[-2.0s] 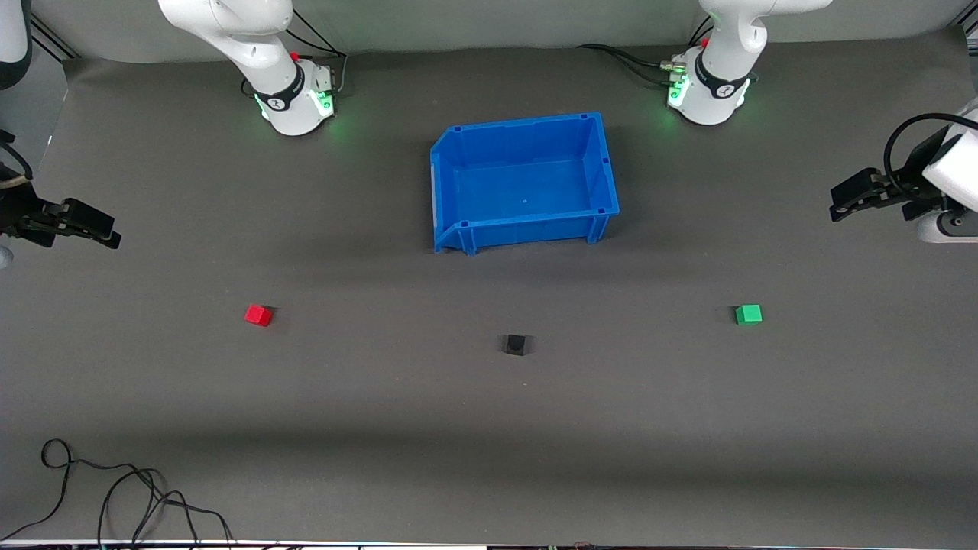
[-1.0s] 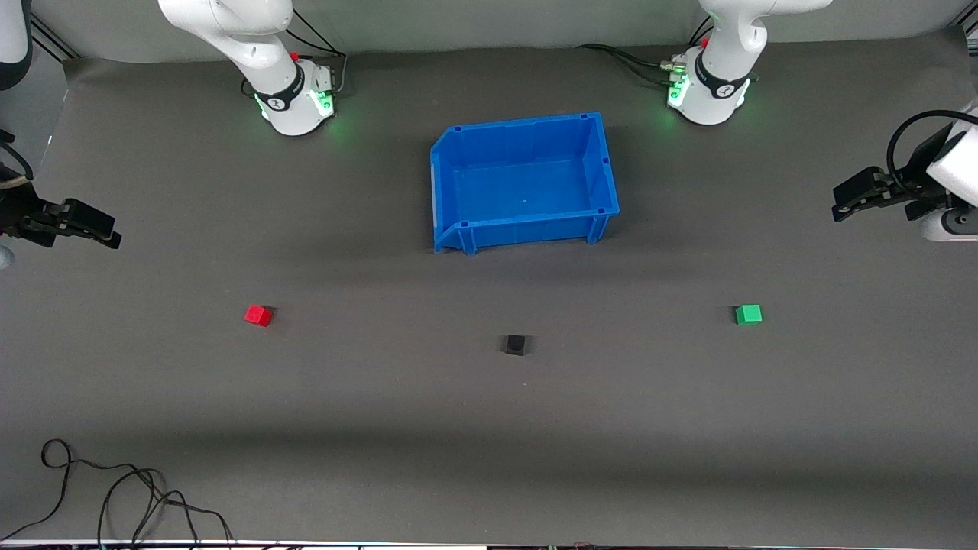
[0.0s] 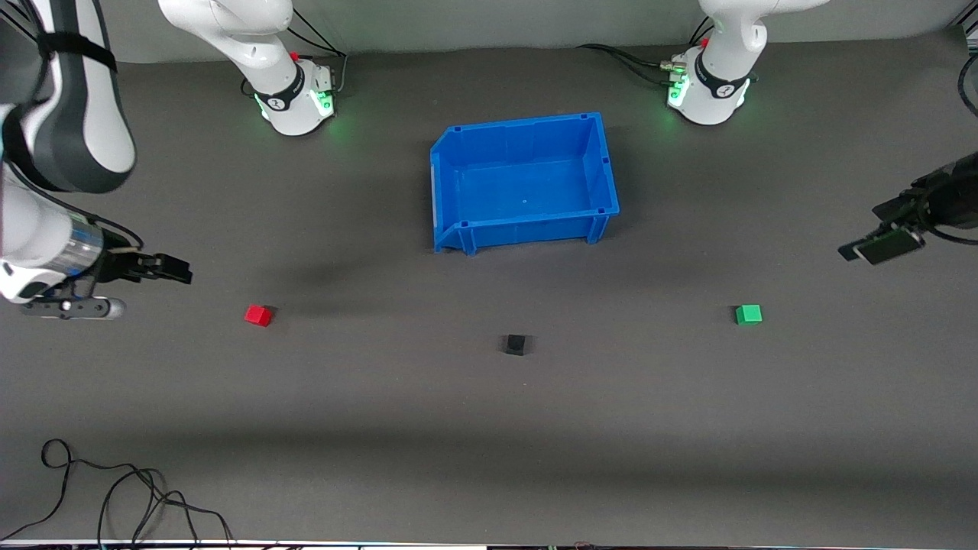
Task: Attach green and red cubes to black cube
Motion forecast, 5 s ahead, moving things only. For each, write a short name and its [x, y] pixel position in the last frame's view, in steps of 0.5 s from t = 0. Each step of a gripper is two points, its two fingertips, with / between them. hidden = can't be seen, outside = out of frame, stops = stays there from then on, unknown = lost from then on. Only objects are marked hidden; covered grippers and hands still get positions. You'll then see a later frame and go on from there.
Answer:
red cube: [258, 316] [258, 316] [258, 316] hidden [258, 316] [258, 316] [261, 316] [270, 321] [325, 334] [380, 349] [439, 346]
green cube: [749, 315] [749, 315] [749, 315] [749, 315] [749, 315] [749, 315] [749, 316] [753, 323] [741, 329] [672, 330] [600, 339]
robot's left gripper: [844, 253]/[876, 216] [827, 299]/[835, 252] [789, 316]/[784, 272] [770, 330]/[761, 291] [756, 336]/[747, 297] [755, 335]/[746, 299] [750, 326]/[746, 311] [753, 332]/[750, 317] [748, 342]/[745, 325] [672, 340]/[671, 323] [595, 350]/[594, 334]
robot's right gripper: [142, 278]/[188, 279] [184, 296]/[222, 300] [208, 315]/[243, 319] [236, 321]/[268, 324] [242, 323]/[271, 327] [245, 321]/[272, 325] [252, 322]/[266, 324] [257, 326]/[270, 332] [317, 333]/[325, 346] [383, 346]/[385, 363] [434, 340]/[435, 358]

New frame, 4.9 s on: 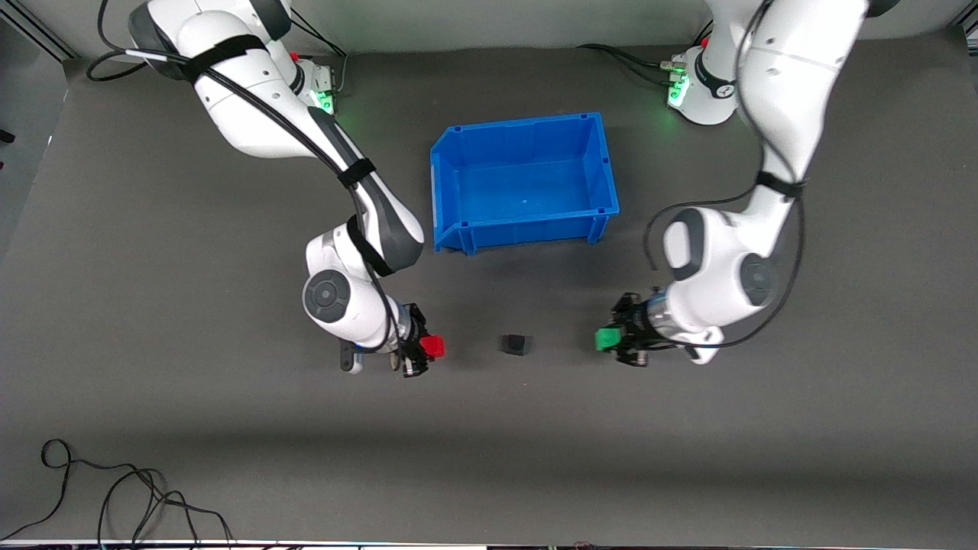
red cube: [432, 347] [468, 341] [481, 351] [495, 349] stops
green cube: [608, 339] [559, 338] [550, 346] [538, 346] [534, 344] stops
robot's left gripper: [607, 350]/[606, 333] [556, 347]/[555, 332] [546, 354]/[545, 338] [537, 358]/[535, 343] [531, 353]/[529, 338] [540, 366]/[538, 333] [594, 380]/[596, 340] [709, 355]/[733, 317] [777, 314]/[826, 302] [819, 263]/[876, 261] [837, 226]/[899, 227]
robot's right gripper: [428, 341]/[430, 359] [465, 335]/[464, 352] [478, 345]/[476, 362] [490, 341]/[488, 358] [492, 338]/[491, 355] [494, 334]/[491, 366] [466, 336]/[468, 380] [325, 294]/[349, 340] [157, 259]/[198, 293] [25, 243]/[77, 253] [36, 241]/[87, 250]

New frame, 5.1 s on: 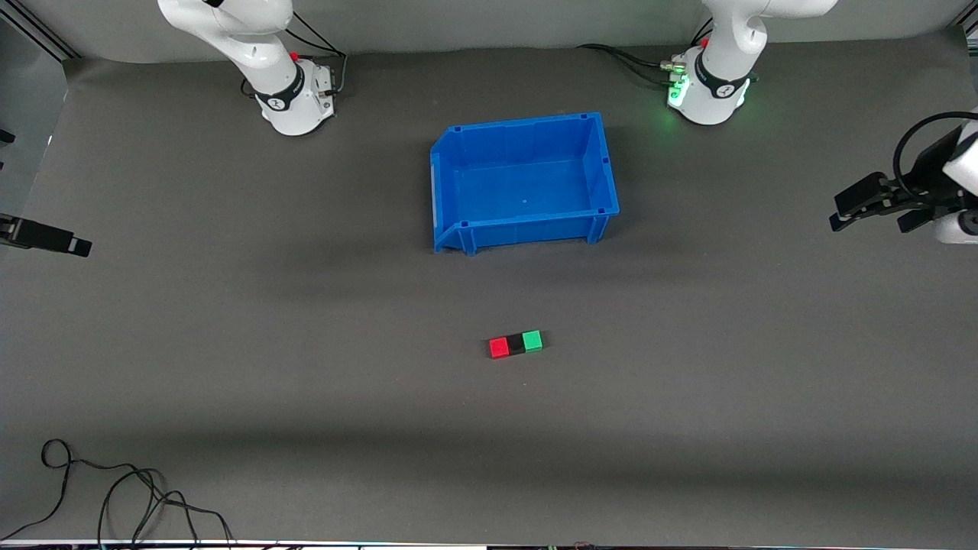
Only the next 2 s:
robot's left gripper: [835, 226]/[898, 227] [830, 224]/[896, 226] [829, 209]/[896, 211] stops
robot's right gripper: [37, 241]/[88, 250] [51, 225]/[108, 231] [56, 231]/[115, 236] [59, 236]/[118, 241] [64, 239]/[123, 244]

